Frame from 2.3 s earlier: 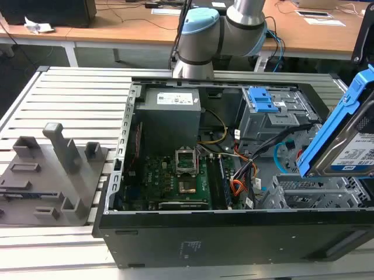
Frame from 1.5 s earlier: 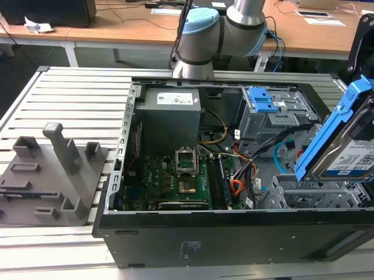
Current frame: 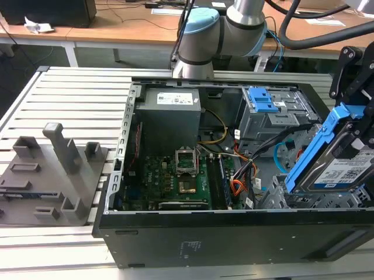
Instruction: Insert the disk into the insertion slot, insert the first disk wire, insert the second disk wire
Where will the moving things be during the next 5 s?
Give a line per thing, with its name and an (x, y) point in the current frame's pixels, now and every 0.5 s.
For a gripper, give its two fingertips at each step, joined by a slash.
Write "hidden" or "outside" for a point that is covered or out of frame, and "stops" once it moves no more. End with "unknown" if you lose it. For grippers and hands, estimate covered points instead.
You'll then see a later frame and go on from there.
hard disk in blue caddy: (347, 155) (343, 156) (339, 156) (335, 156) (331, 157) (328, 160) (317, 174) (299, 195) stops
gripper: (329, 136)/(340, 152) (321, 131)/(330, 146) (320, 134)/(329, 148) (316, 139)/(325, 154) (315, 141)/(324, 156) (313, 145)/(321, 159) (312, 146)/(321, 160) (311, 144)/(322, 162) (313, 148)/(319, 158) (316, 153)/(316, 153) (316, 153)/(316, 153)

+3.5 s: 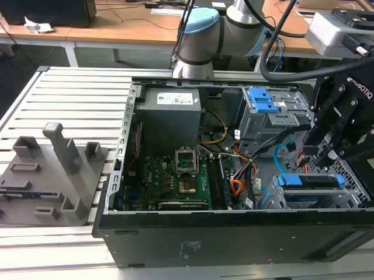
gripper: (311, 144)/(322, 162) (313, 148)/(319, 158) (316, 153)/(316, 153) (316, 153)/(316, 153) (316, 153)/(316, 154) (315, 156)/(315, 157) (315, 159)/(315, 159) (313, 150)/(313, 150) stops

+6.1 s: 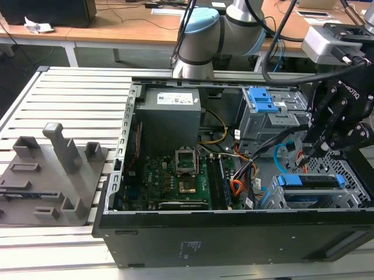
gripper: (309, 141)/(316, 153) (310, 142)/(318, 154) (310, 144)/(317, 156) (309, 146)/(316, 158) (308, 143)/(314, 154) (308, 140)/(314, 151) (307, 143)/(314, 154) (309, 147)/(312, 151) (310, 147)/(311, 150) (311, 147)/(312, 150) (313, 149)/(315, 152)

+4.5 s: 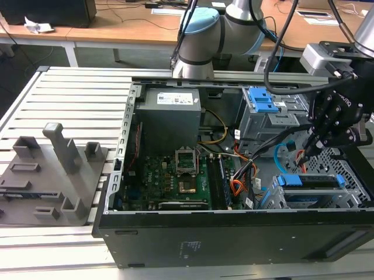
red and orange power cable: (302, 160) (303, 161) (305, 163) (307, 165) (309, 166) (311, 168) (313, 170) (313, 170) (313, 169) stops
gripper: (311, 147)/(312, 150) (313, 149)/(315, 152) (316, 154)/(317, 156) (318, 157)/(320, 160) (321, 163)/(323, 166) (324, 168)/(326, 171) (326, 172)/(328, 175) (326, 172)/(328, 176) (326, 171)/(327, 174) (323, 168)/(325, 172) (323, 169)/(325, 172)

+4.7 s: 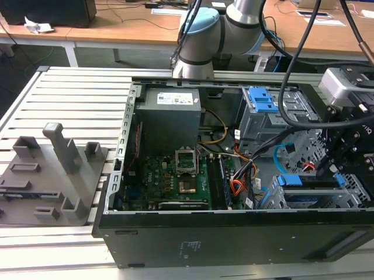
gripper: (323, 168)/(325, 171) (324, 169)/(325, 172) (324, 170)/(326, 173) (323, 171)/(325, 174) (323, 171)/(325, 175) (322, 169)/(326, 176) (330, 159)/(334, 165) (339, 153)/(339, 153) (330, 153)/(330, 153) (324, 153)/(324, 153) (324, 153)/(324, 153)

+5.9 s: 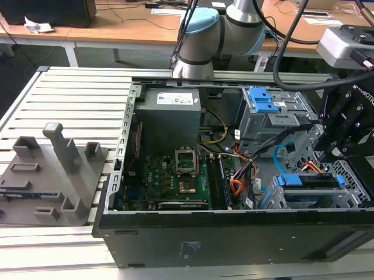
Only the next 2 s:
gripper: (320, 148)/(326, 159) (320, 149)/(328, 159) (316, 145)/(324, 155) (294, 133)/(301, 142) (289, 135)/(295, 143)

